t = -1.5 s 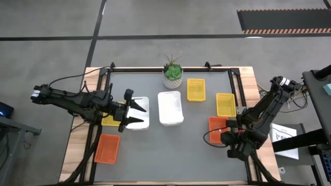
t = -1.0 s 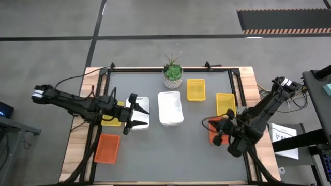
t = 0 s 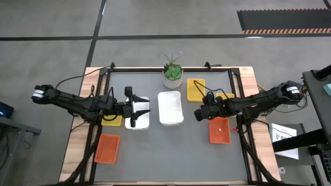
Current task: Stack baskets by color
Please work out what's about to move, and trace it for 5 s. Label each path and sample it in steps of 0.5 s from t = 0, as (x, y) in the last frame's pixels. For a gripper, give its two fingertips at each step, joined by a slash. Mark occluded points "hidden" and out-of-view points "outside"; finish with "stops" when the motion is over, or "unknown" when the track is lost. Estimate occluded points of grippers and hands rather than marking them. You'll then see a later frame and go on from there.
yellow basket: (226, 105) (226, 105) (226, 105) (226, 105) (226, 105) (226, 105) (226, 105) (226, 105) (226, 105) (224, 100) (217, 92)
robot's right gripper: (200, 106)/(201, 106) (206, 109)/(210, 108) (208, 110)/(212, 110) (215, 106)/(220, 105) (215, 109)/(219, 108) (213, 109)/(217, 108) (212, 108)/(217, 107) (215, 106)/(218, 105) (215, 108)/(218, 108) (216, 104)/(216, 104) (207, 93)/(207, 93)

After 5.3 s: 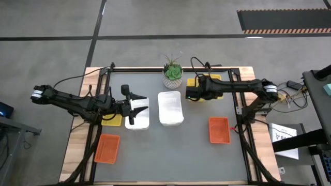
yellow basket: (213, 87) (206, 87) (199, 86) (197, 88) stops
robot's left gripper: (147, 98)/(148, 106) (147, 98)/(148, 106) (147, 99)/(148, 106) (147, 99)/(148, 106) (147, 99)/(148, 106) (147, 98)/(148, 106) (147, 98)/(148, 106) (153, 100)/(154, 109) (156, 103)/(157, 110) (155, 110)/(157, 117) (139, 125)/(139, 133)
robot's right gripper: (203, 90)/(203, 90) (191, 88)/(191, 88) (189, 89)/(189, 89) (188, 89)/(190, 88) (188, 89)/(191, 88) (189, 92)/(190, 91) (198, 92)/(198, 92) (189, 103)/(189, 103) (198, 103)/(198, 103) (203, 102)/(203, 102) (203, 102)/(203, 102)

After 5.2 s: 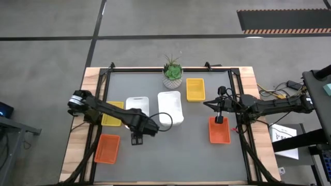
white basket: (138, 113) (140, 111) (142, 110) (145, 107) (159, 100) (168, 99) (168, 100) (169, 103) stops
robot's left gripper: (137, 126)/(137, 133) (137, 128)/(136, 132) (136, 127)/(136, 127) (143, 123)/(143, 123) (158, 119)/(158, 119) (165, 116)/(165, 116) (167, 115)/(167, 115) (168, 116)/(168, 118) (168, 102)/(167, 106) (167, 86)/(167, 86) (166, 85)/(166, 85)

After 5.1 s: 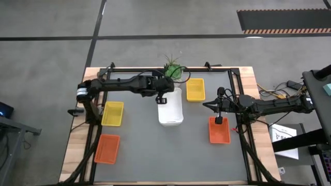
white basket: (170, 105) (170, 106) (170, 106) (170, 106) (171, 110) (171, 110) (171, 110) (171, 110) (169, 113) (167, 116) (165, 115)
white basket: (170, 108) (170, 108) (170, 108) (170, 108) (171, 112) (171, 112) (171, 112) (171, 112) (170, 115) (168, 118) (167, 118)
robot's left gripper: (166, 84)/(166, 84) (168, 87)/(168, 87) (168, 87)/(168, 87) (167, 88)/(167, 88) (168, 89)/(168, 89) (159, 102)/(159, 102) (157, 103)/(160, 105) (155, 104)/(159, 107) (158, 105)/(159, 106) stops

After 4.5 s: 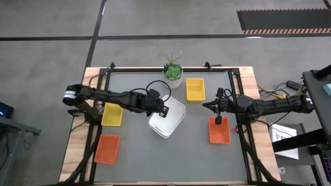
robot's left gripper: (160, 104)/(160, 104) (159, 105)/(159, 105) (157, 105)/(157, 105) (154, 106)/(154, 106) (159, 104)/(159, 104) (159, 102)/(159, 102) (158, 102)/(161, 104) (172, 115)/(171, 120) (152, 108)/(153, 112) (138, 103)/(140, 106) (134, 97)/(137, 100)
robot's right gripper: (202, 104)/(202, 104) (202, 105)/(202, 105) (202, 105)/(202, 105) (202, 105)/(202, 105) (202, 105)/(202, 105) (202, 105)/(202, 105) (202, 105)/(202, 105) (202, 105)/(202, 105) (202, 103)/(202, 103) (196, 106)/(196, 106) (191, 107)/(191, 107)

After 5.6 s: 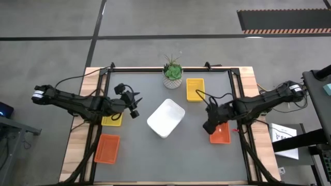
yellow basket: (113, 114) (113, 114) (113, 114) (113, 114) (113, 114) (118, 111) (134, 110) (151, 129) (162, 141) (164, 135) (167, 128)
robot's left gripper: (140, 93)/(142, 97) (143, 95)/(145, 99) (142, 114)/(144, 117) (117, 118)/(119, 119) (119, 117)/(124, 120) (120, 117)/(122, 118) (134, 113)/(134, 113) (140, 133)/(140, 133) (151, 142)/(151, 142) (154, 141)/(154, 141) (157, 132)/(157, 132)
robot's right gripper: (207, 123)/(207, 122) (195, 116)/(197, 112) (187, 114)/(188, 108) (189, 113)/(189, 107) (188, 114)/(189, 108) (188, 114)/(189, 108) (188, 119)/(188, 113) (184, 120)/(183, 112) (183, 129)/(178, 121) (179, 135)/(173, 130) (179, 132)/(174, 126)

